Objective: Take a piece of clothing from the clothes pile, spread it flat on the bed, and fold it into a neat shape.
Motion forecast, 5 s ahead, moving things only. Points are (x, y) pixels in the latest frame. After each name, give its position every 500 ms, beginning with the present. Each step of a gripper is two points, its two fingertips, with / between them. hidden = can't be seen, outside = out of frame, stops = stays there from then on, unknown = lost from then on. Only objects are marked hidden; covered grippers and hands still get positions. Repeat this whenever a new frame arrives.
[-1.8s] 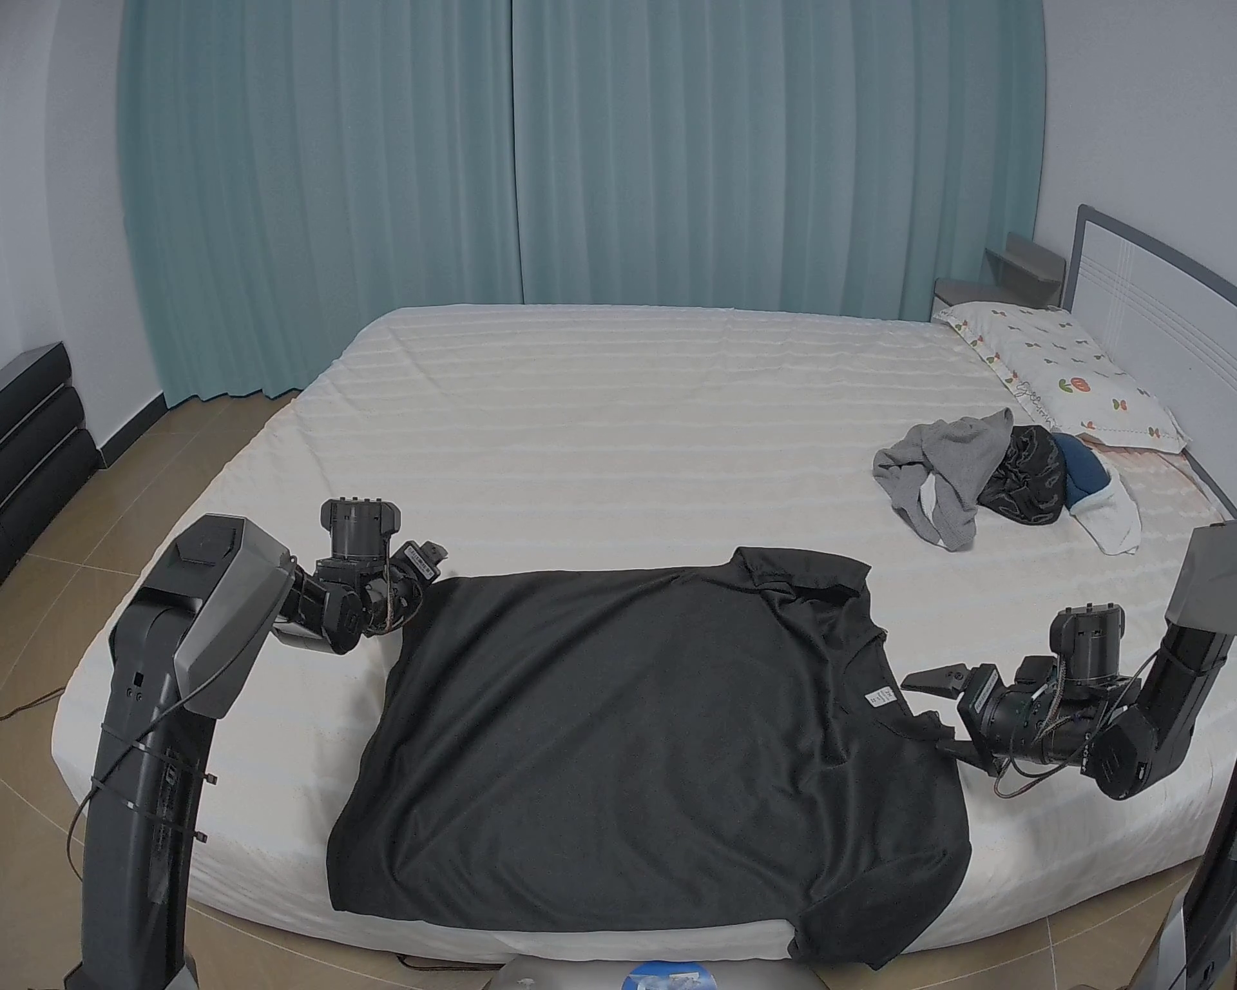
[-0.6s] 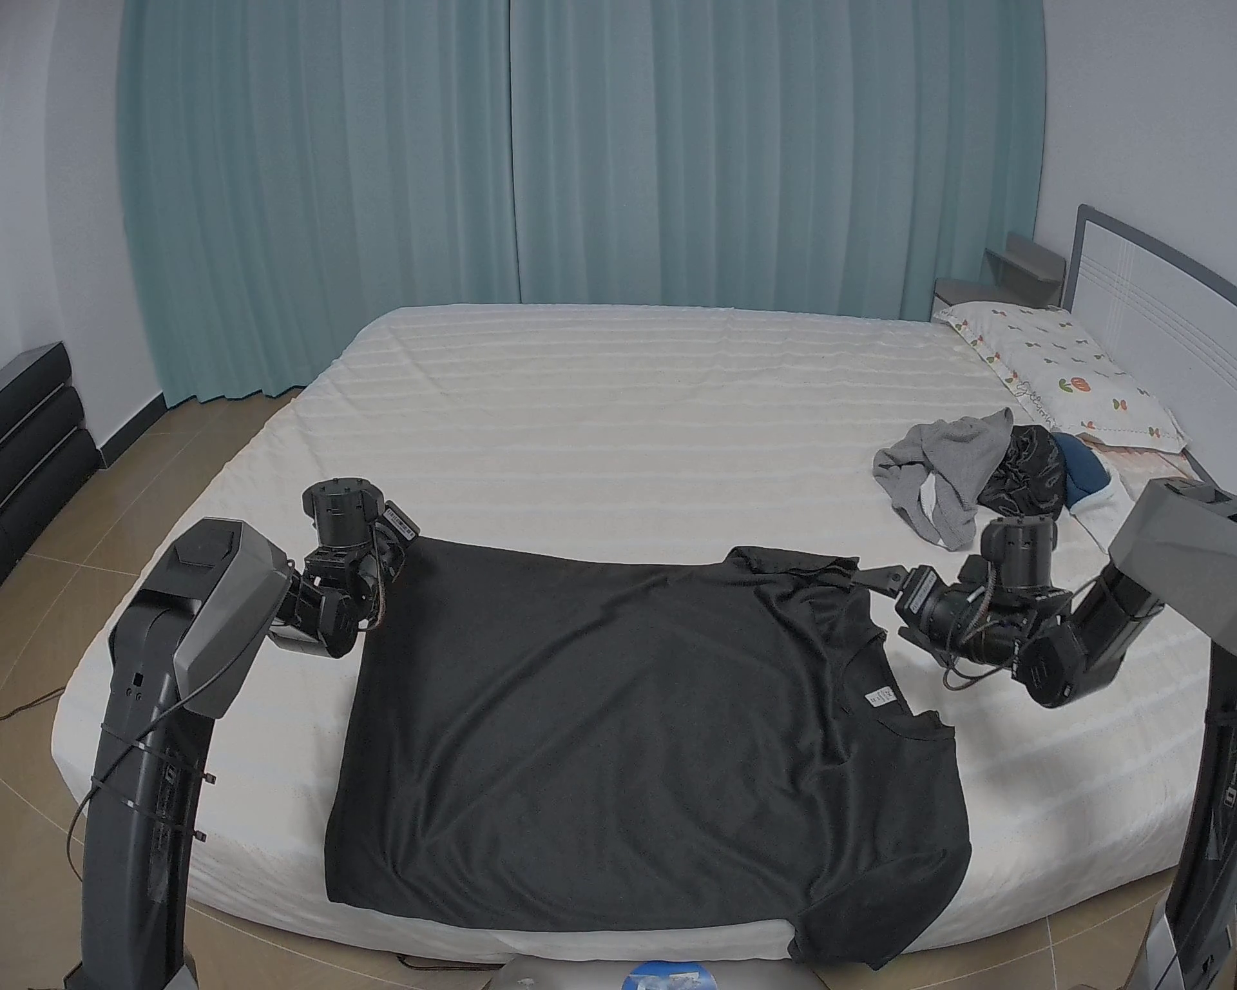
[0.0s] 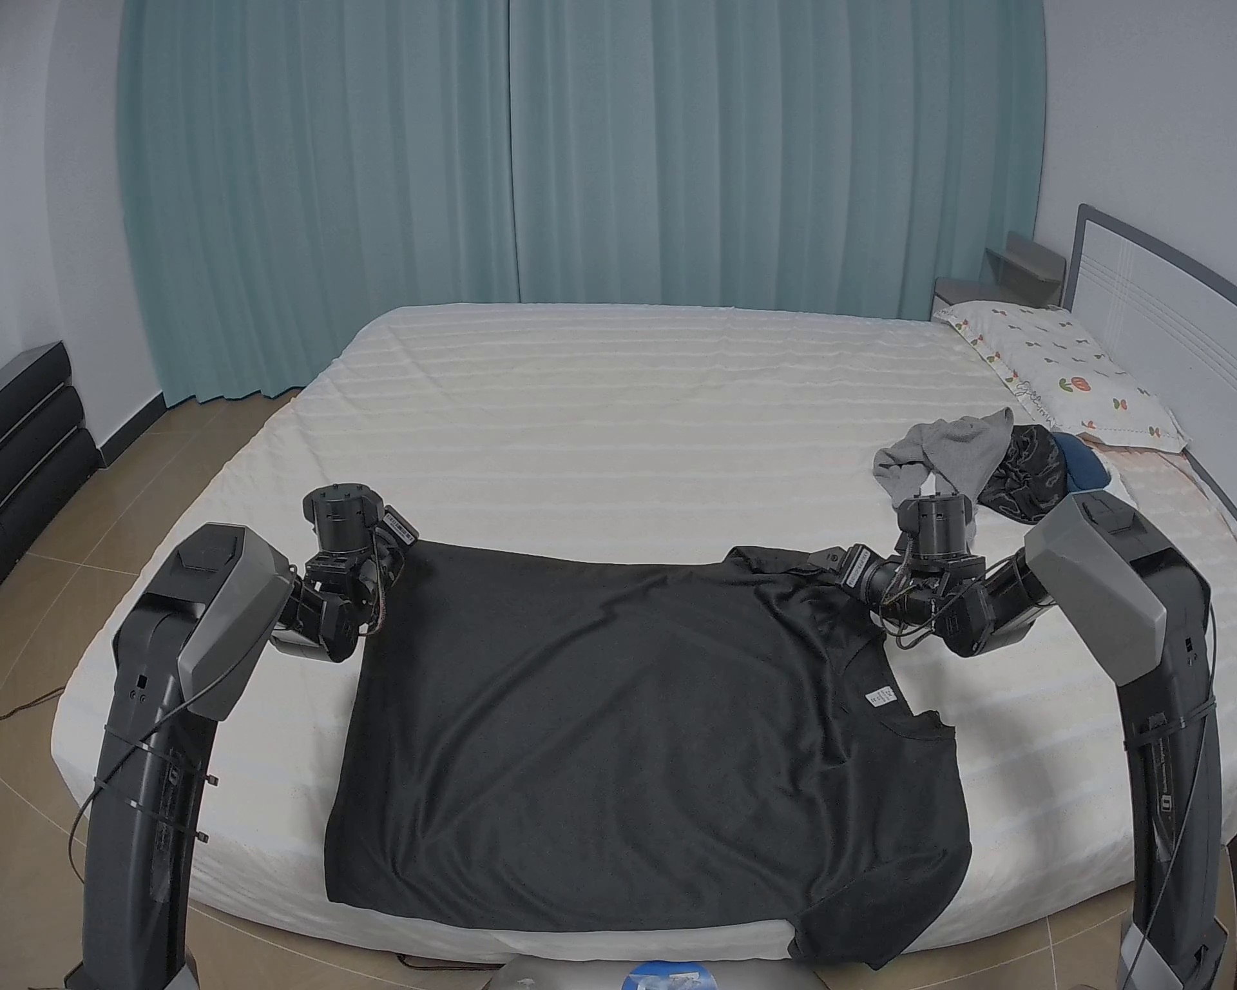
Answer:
black T-shirt: (646, 748) (646, 748) (649, 730) (648, 720) (647, 729) (647, 731) (647, 731) (649, 730) (653, 729) (653, 720) (653, 710)
robot's left gripper: (383, 533)/(386, 530) (383, 535)/(386, 532) (373, 511)/(375, 508) (370, 506)/(372, 504) (373, 536)/(386, 522) (352, 552)/(396, 503) (336, 552)/(373, 495) (332, 552)/(370, 495) (332, 553)/(370, 496) (322, 564)/(362, 506) (310, 639)/(356, 579)
robot's right gripper: (817, 557)/(871, 594) (848, 574)/(854, 578) (871, 526)/(874, 529) (872, 509)/(875, 512) (846, 529)/(881, 553) (872, 514)/(917, 553) (865, 552)/(908, 592) (884, 592)/(889, 596) (899, 563)/(902, 566) (883, 561)/(929, 599) (911, 621)/(957, 662)

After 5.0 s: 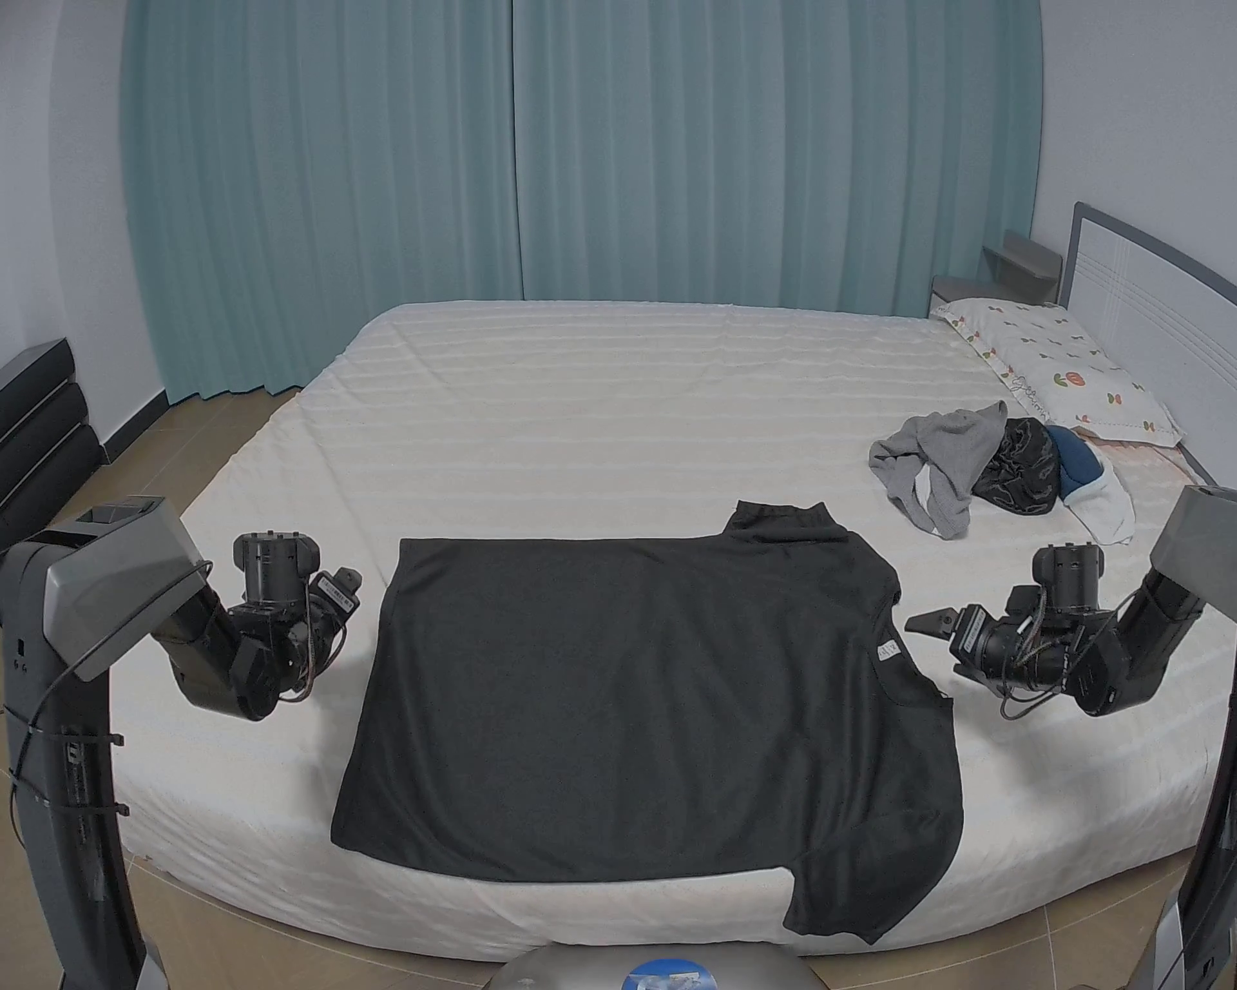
black T-shirt: (653, 710) (653, 669) stops
robot's left gripper: (310, 639)/(356, 579) (314, 711)/(362, 646) (306, 708)/(353, 641) (304, 715)/(352, 648) (310, 739)/(363, 675) (317, 763)/(374, 706) (341, 779)/(401, 730) (351, 784)/(416, 745) (373, 783)/(379, 779) (361, 782)/(366, 780) (359, 783)/(363, 780)
robot's right gripper: (911, 621)/(957, 662) (921, 707)/(969, 744) (926, 740)/(942, 751) (948, 759)/(951, 761) (955, 769)/(957, 771) (960, 764)/(963, 766) (934, 745)/(981, 778) (932, 744)/(979, 778) (934, 741)/(980, 776) (930, 726)/(975, 764) (924, 716)/(940, 728)

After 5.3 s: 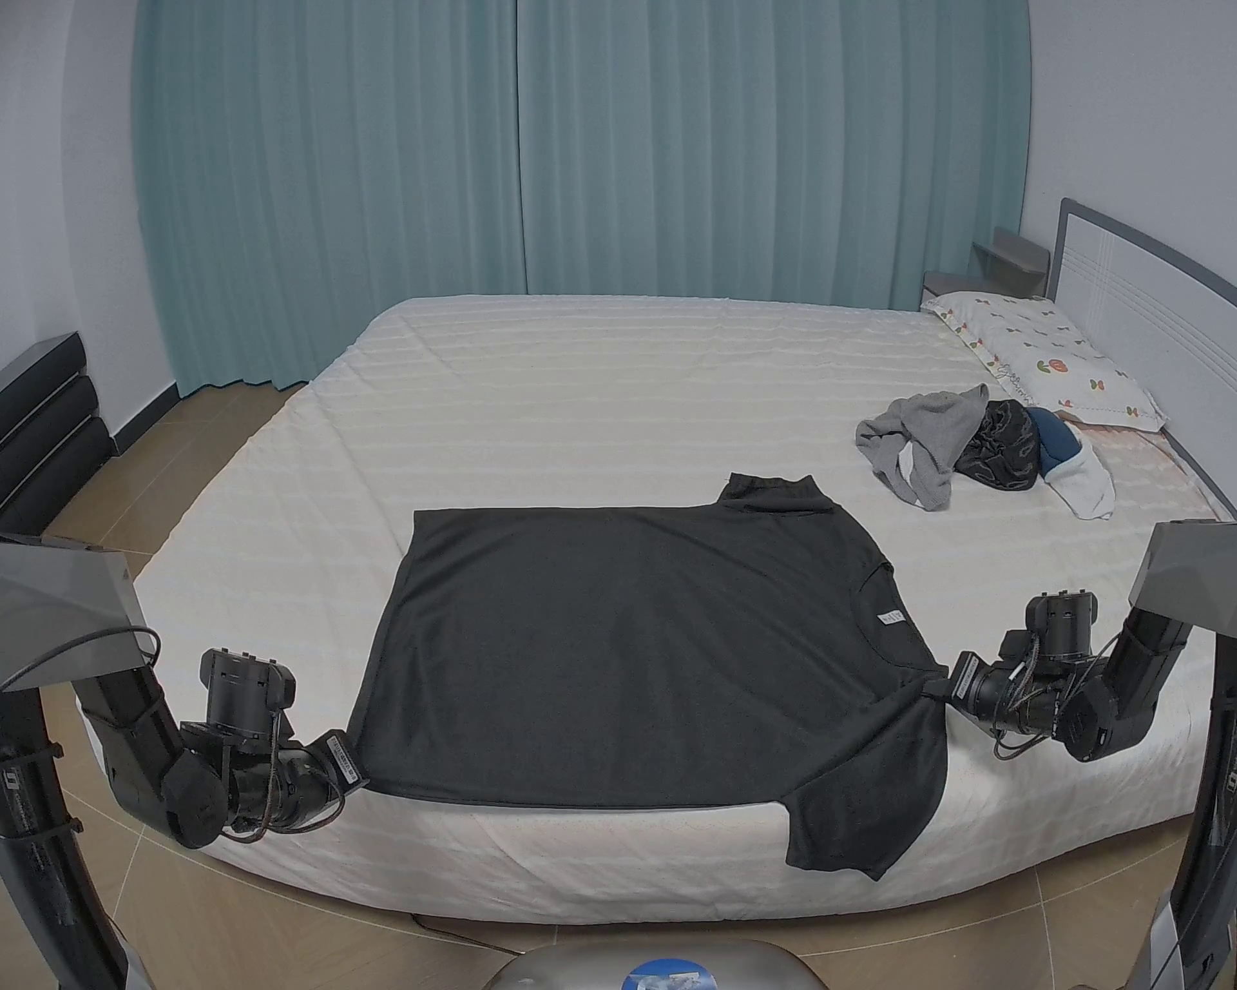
black T-shirt: (655, 661) (655, 659) (655, 659) (655, 659) (655, 659) (656, 661) (657, 662) (657, 669) (659, 690) (659, 712) (660, 710)
robot's left gripper: (357, 779)/(362, 776) (358, 769)/(362, 766) (360, 769)/(364, 766) (361, 769)/(364, 766) (361, 769)/(364, 766) (360, 768)/(364, 765) (350, 769)/(354, 766) (338, 791)/(343, 788) (326, 821)/(331, 820) (313, 853)/(318, 852) (306, 844)/(311, 843)
robot's right gripper: (928, 686)/(930, 688) (902, 650)/(930, 679) (906, 697)/(947, 732) (893, 730)/(936, 762) (899, 753)/(917, 764) (915, 757)/(918, 759) (946, 778)/(949, 779) (958, 800)/(961, 801) (970, 814)/(973, 815) (979, 834)/(982, 834) (987, 835)/(990, 835)

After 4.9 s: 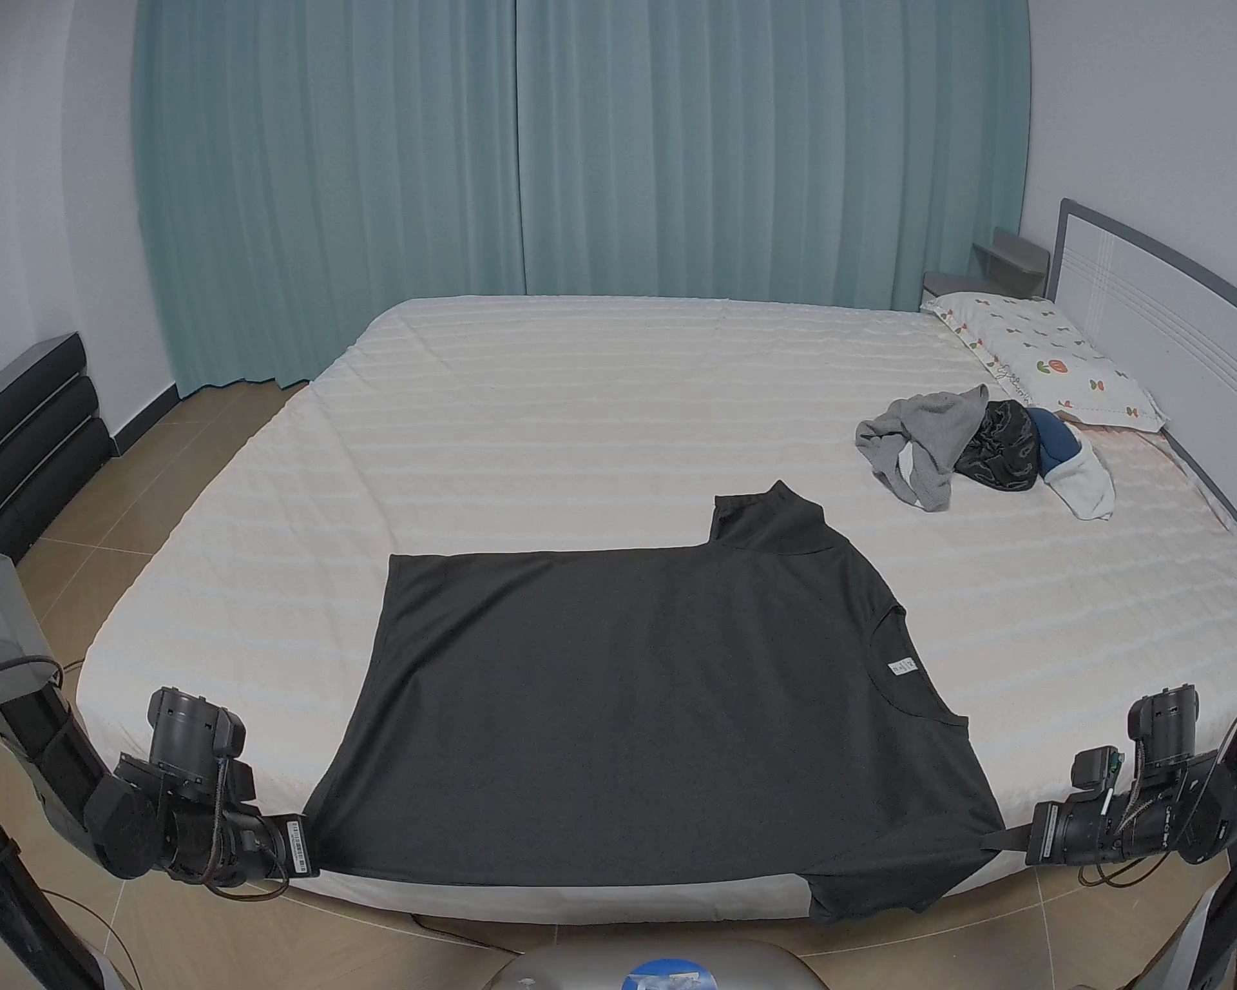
black T-shirt: (659, 719) (663, 675) (653, 665) (650, 662) (651, 661) (651, 661) (652, 674) (653, 689) (653, 705) stops
robot's left gripper: (306, 857)/(311, 857) (312, 743)/(316, 741) (324, 694)/(328, 691) (326, 699)/(330, 696) (347, 686)/(351, 683) (365, 679)/(368, 675) (346, 709)/(398, 649) (324, 698)/(371, 631) (312, 706)/(363, 640) (358, 757)/(427, 698) (364, 738)/(425, 676)
robot's right gripper: (986, 839)/(988, 839) (990, 757)/(992, 757) (969, 699)/(972, 701) (957, 662)/(960, 663) (944, 656)/(947, 658) (927, 661)/(931, 663) (894, 644)/(945, 682) (906, 603)/(941, 662) (907, 624)/(941, 683) (907, 640)/(942, 699) (905, 643)/(940, 701)

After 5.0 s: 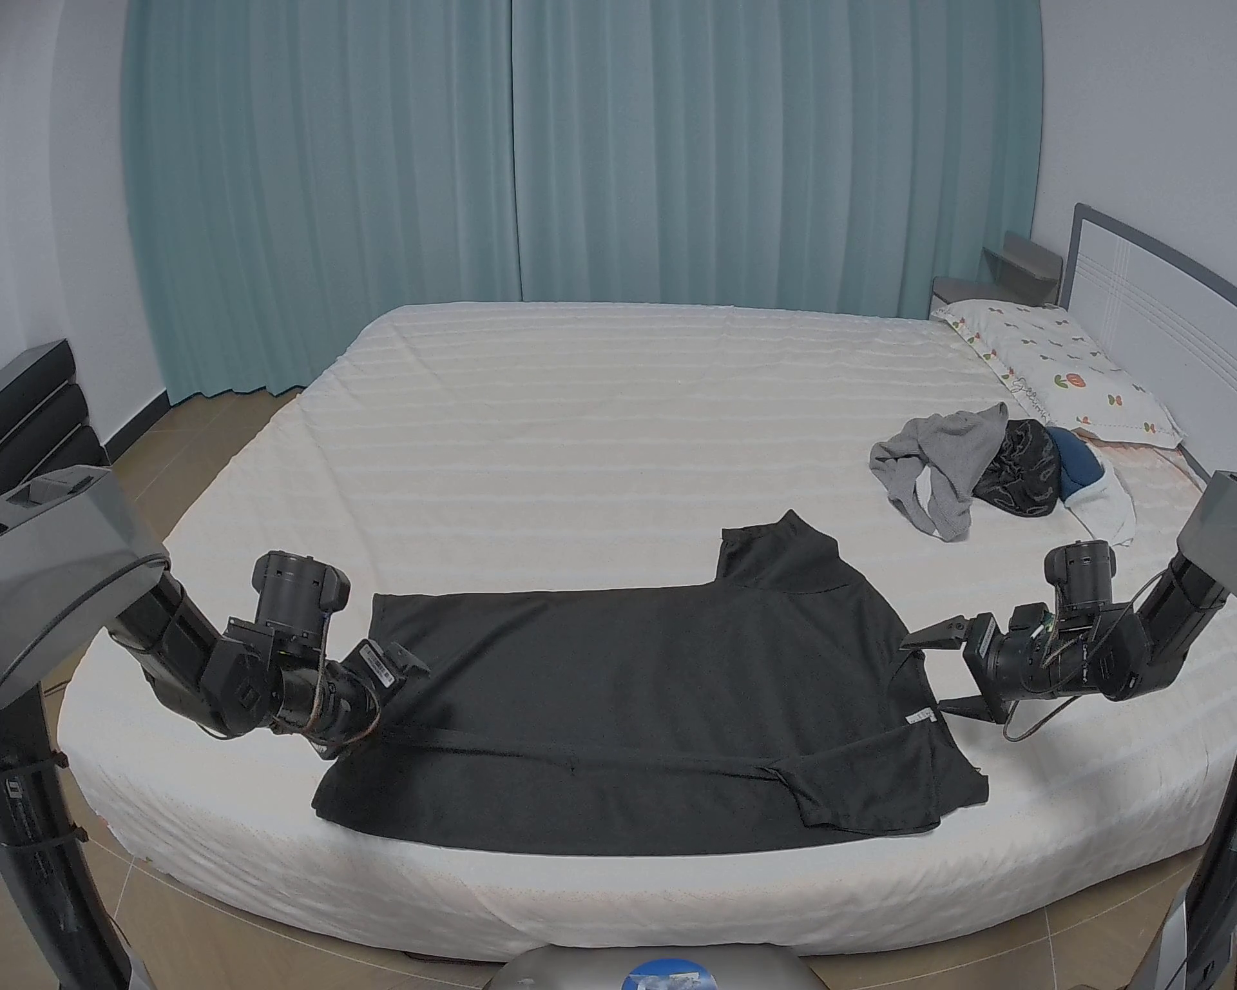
robot's left gripper: (364, 738)/(425, 676) (335, 708)/(383, 639) (325, 717)/(370, 649) (324, 720)/(371, 652) (324, 721)/(371, 654) (328, 718)/(381, 659) (343, 713)/(394, 662) (358, 707)/(361, 704) (340, 701)/(343, 698) stops
robot's right gripper: (905, 643)/(940, 701) (904, 643)/(940, 701) (906, 669)/(949, 714) (886, 680)/(930, 716) (891, 698)/(935, 726) (919, 719)/(922, 721) (920, 717)/(922, 718) (920, 717)/(923, 718) (927, 703)/(929, 705) (926, 684)/(928, 686) (930, 691)/(933, 693)

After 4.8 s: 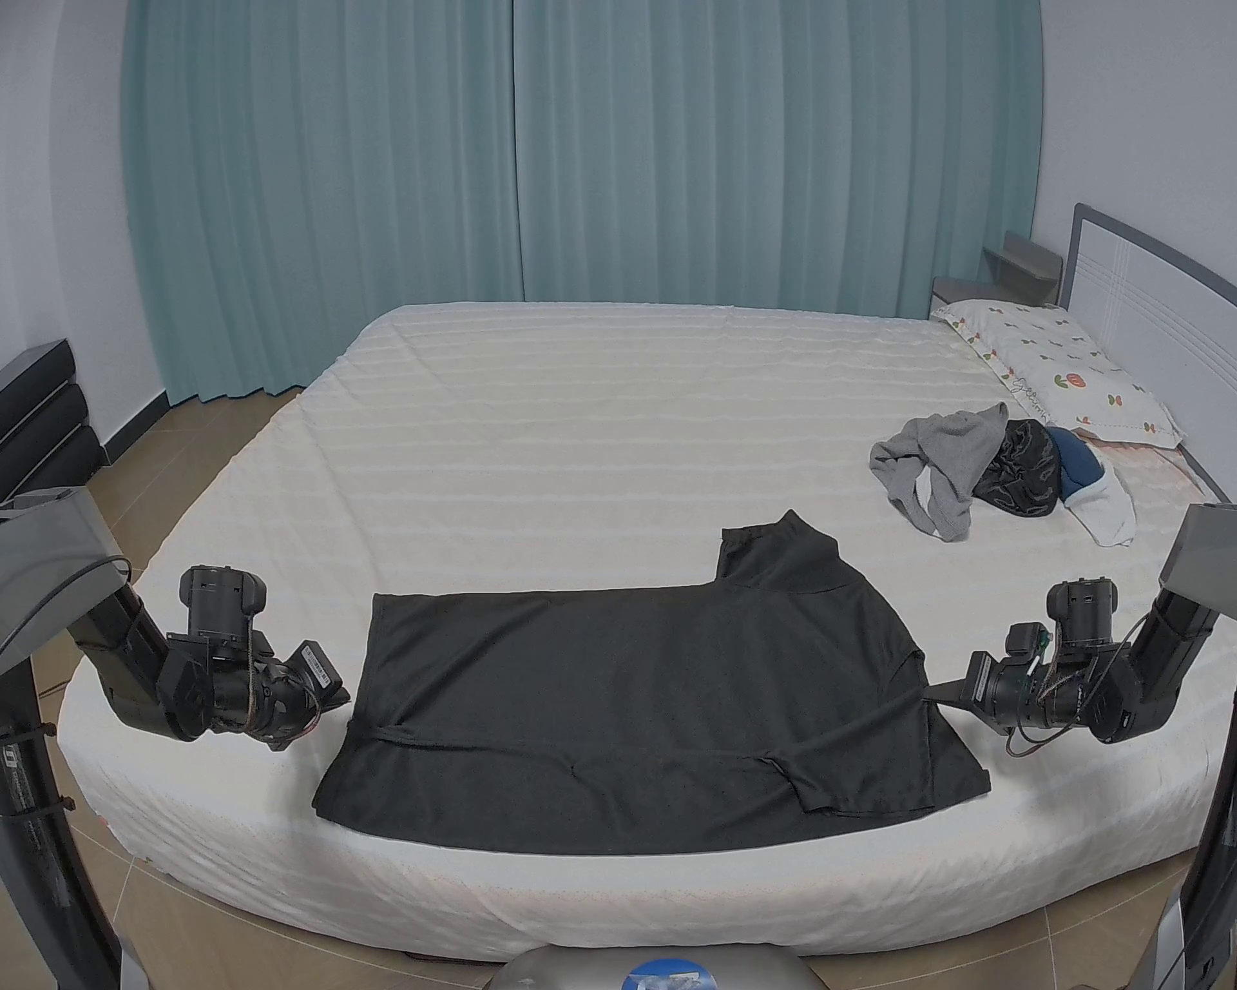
black T-shirt: (653, 706) (653, 706) (653, 706) (653, 706) (652, 706) (651, 706) (651, 706) (653, 717) (653, 734) (653, 748) (653, 748)
robot's left gripper: (344, 701)/(347, 698) (356, 695)/(359, 692) (339, 724)/(388, 670) (355, 727)/(398, 690) (345, 713)/(349, 710) (345, 713)/(348, 710) (341, 722)/(358, 706) (315, 724)/(366, 669) (316, 708)/(363, 647) (330, 644)/(373, 582) (352, 638)/(400, 589)
robot's right gripper: (927, 691)/(929, 693) (928, 696)/(931, 697) (926, 699)/(928, 701) (926, 700)/(928, 702) (926, 699)/(928, 700) (924, 690)/(926, 692) (907, 681)/(937, 704) (915, 635)/(951, 681) (913, 635)/(948, 682) stops

